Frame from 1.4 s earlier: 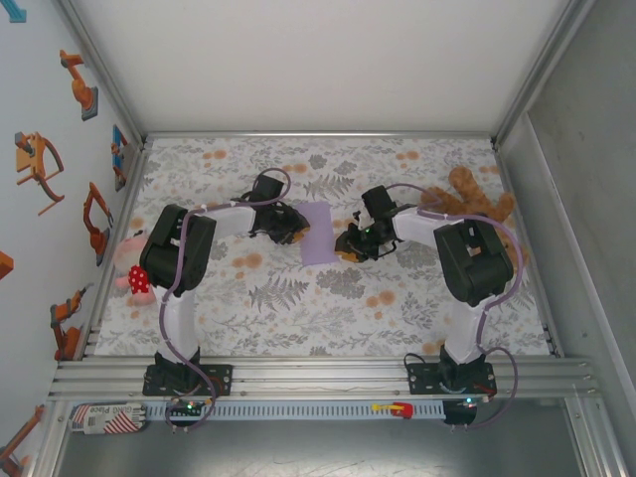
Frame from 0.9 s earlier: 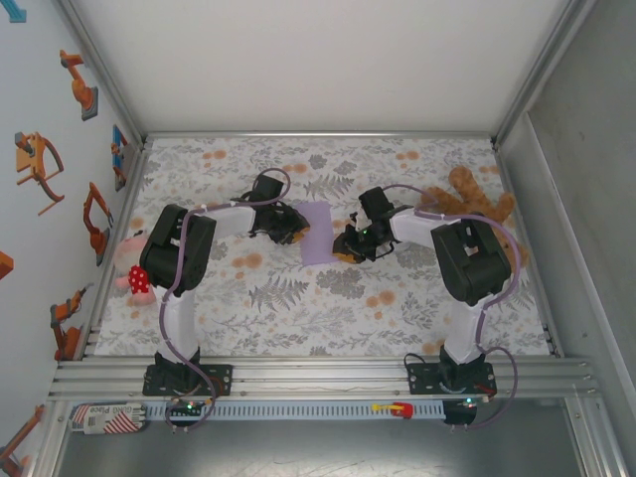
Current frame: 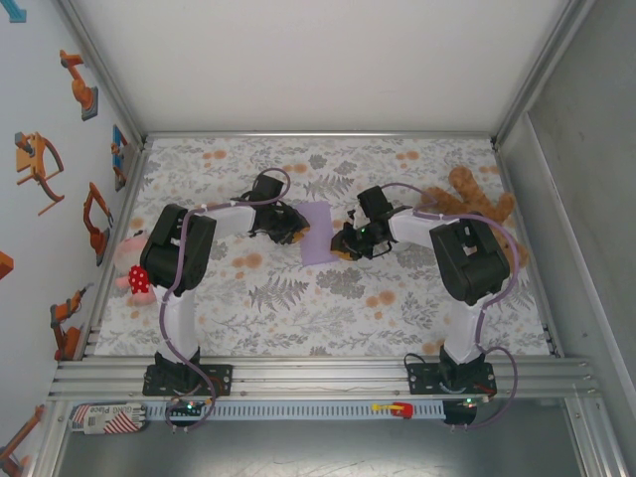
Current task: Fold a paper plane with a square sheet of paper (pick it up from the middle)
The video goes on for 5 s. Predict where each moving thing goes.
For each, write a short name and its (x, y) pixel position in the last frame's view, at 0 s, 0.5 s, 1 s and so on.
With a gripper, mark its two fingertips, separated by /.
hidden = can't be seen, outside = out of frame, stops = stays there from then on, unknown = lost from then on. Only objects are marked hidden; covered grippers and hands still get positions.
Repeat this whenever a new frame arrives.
robot's right gripper: (330, 251)/(335, 254) (333, 252)/(333, 252) (334, 255)/(335, 255) (326, 245)/(326, 245) (315, 243)/(315, 243) stops

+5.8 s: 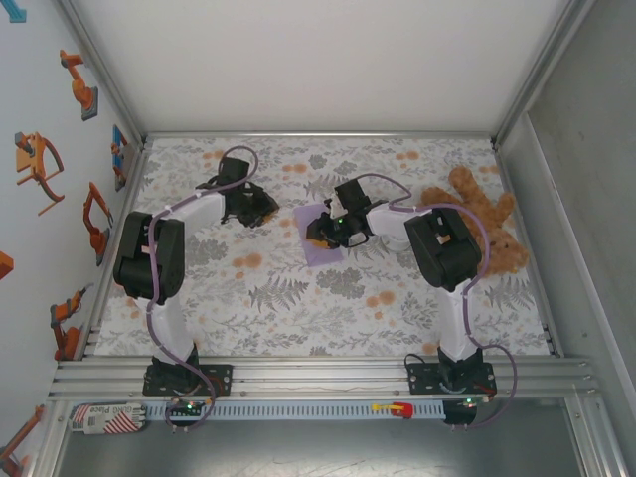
robot's left gripper: (273, 216)/(278, 211) (302, 230)/(303, 229) (309, 239)/(310, 239) (307, 241)/(308, 241) (306, 241)/(307, 241) (306, 241)/(307, 241) (306, 241)/(306, 241) (306, 241)/(306, 241) (306, 241)/(306, 241) (305, 241)/(306, 240) (304, 236)/(304, 236)
robot's right gripper: (306, 238)/(312, 242) (312, 243)/(312, 243) (312, 243)/(312, 243) (312, 243)/(312, 243) (319, 234)/(320, 234) (318, 239)/(318, 239) (323, 240)/(323, 240) (337, 231)/(337, 232) (318, 235)/(318, 235) (336, 227)/(336, 227) (318, 233)/(319, 233)

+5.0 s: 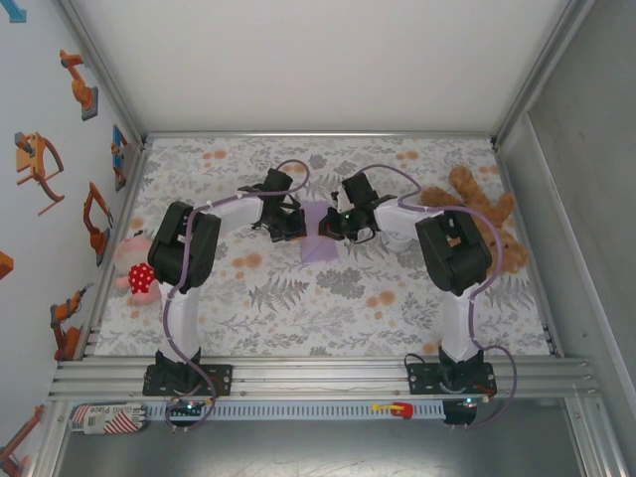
robot's left gripper: (304, 236)/(304, 236) (304, 236)/(305, 236) (311, 237)/(313, 235) (316, 248)/(316, 248) (316, 248)/(317, 248) (315, 251)/(315, 251) (297, 269)/(298, 269) (310, 247)/(310, 246) stops
robot's right gripper: (319, 233)/(319, 233) (317, 238)/(317, 238) (318, 238)/(318, 238) (318, 238)/(318, 238) (318, 238)/(318, 238) (319, 239)/(319, 239) (320, 240)/(320, 240) (319, 240)/(319, 240) (320, 238)/(321, 238) (320, 242)/(321, 242) (338, 225)/(338, 225)

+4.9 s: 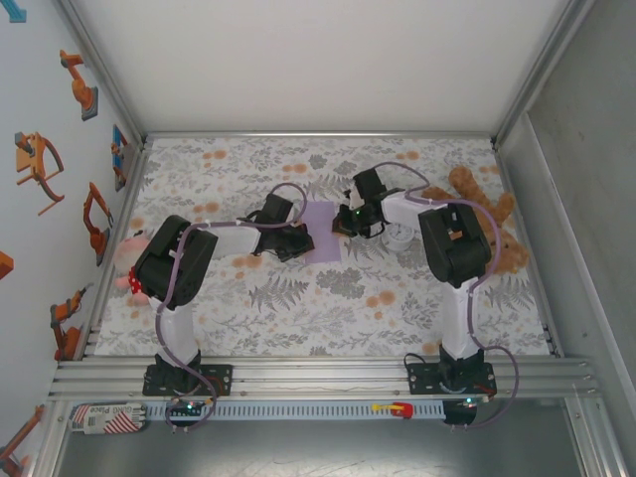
purple sheet of paper: (321, 232) (320, 232) (320, 232) (321, 231) (319, 226) (316, 220) (313, 213) (307, 187) (308, 183) (308, 190) (288, 196)
robot's left gripper: (313, 249)/(313, 249) (312, 244)/(317, 241) (308, 237)/(313, 234) (307, 237)/(312, 234) (307, 237)/(312, 234) (306, 237)/(311, 232) (286, 228)/(300, 210) (297, 209)/(305, 194) (301, 203)/(305, 197) (303, 200)/(303, 199) (282, 199)/(283, 198)
robot's right gripper: (333, 231)/(333, 231) (337, 223)/(342, 226) (327, 225)/(334, 231) (325, 231)/(332, 237) (321, 228)/(325, 232) (321, 228)/(322, 228) (316, 205)/(316, 205) (314, 179)/(314, 180) (316, 179)/(316, 179) (320, 189)/(323, 192) (348, 192)/(359, 197)

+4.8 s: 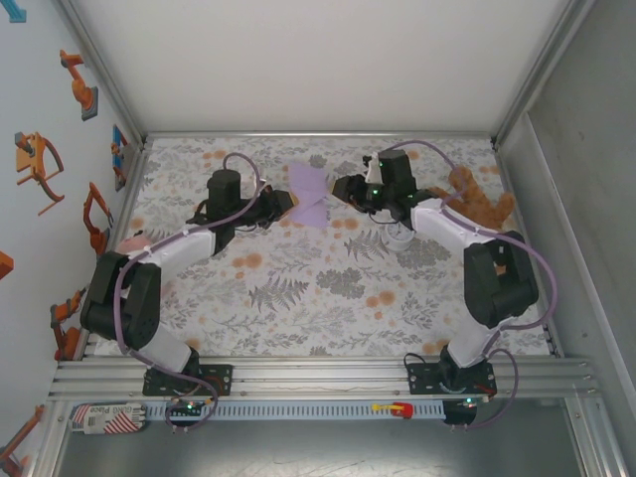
purple sheet of paper: (308, 195) (268, 201) (267, 219) (277, 231) (277, 231) (276, 231) (293, 234) (318, 236) stops
robot's left gripper: (297, 203)/(298, 202) (260, 204)/(262, 204) (268, 222)/(270, 222) (293, 240)/(312, 241) (236, 236)/(260, 224) (216, 237)/(245, 220) (228, 239)/(256, 222) (269, 248)/(291, 233) (293, 251)/(308, 240) (299, 254)/(309, 247) (300, 257)/(308, 251)
robot's right gripper: (332, 190)/(340, 196) (365, 189)/(375, 193) (389, 197)/(398, 202) (382, 203)/(390, 208) (301, 223)/(308, 225) (276, 241)/(282, 243) (309, 246)/(316, 246) (320, 228)/(327, 230) (324, 235)/(330, 237) stops

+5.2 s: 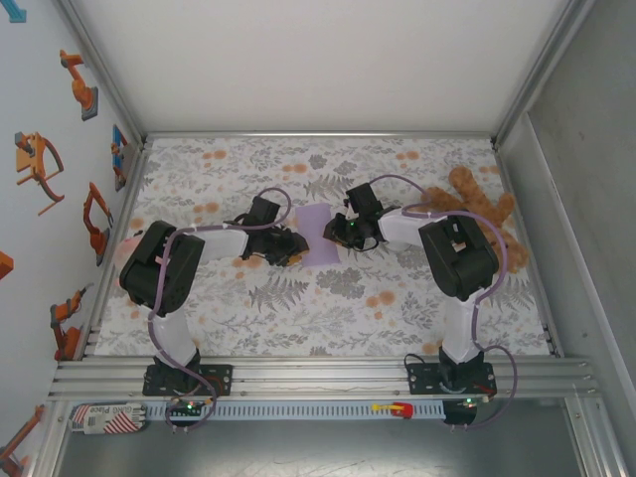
purple sheet of paper: (317, 236) (317, 234) (317, 234) (317, 234) (316, 233) (314, 233) (312, 232) (311, 232) (310, 232) (304, 236) (301, 243)
robot's left gripper: (302, 257)/(309, 252) (309, 245)/(314, 241) (306, 244)/(310, 240) (307, 242)/(308, 241) (307, 240)/(308, 239) (306, 241)/(306, 240) (305, 242)/(306, 241) (305, 241)/(306, 241) (299, 242)/(302, 237) (283, 225)/(288, 219) (298, 233)/(301, 231)
robot's right gripper: (326, 236)/(331, 239) (326, 236)/(331, 240) (326, 236)/(332, 239) (323, 234)/(332, 239) (324, 224)/(351, 224) (313, 256)/(329, 240) (312, 265)/(321, 250) (309, 255)/(314, 247) (308, 254)/(308, 254) (304, 262)/(304, 261) (299, 262)/(299, 262)

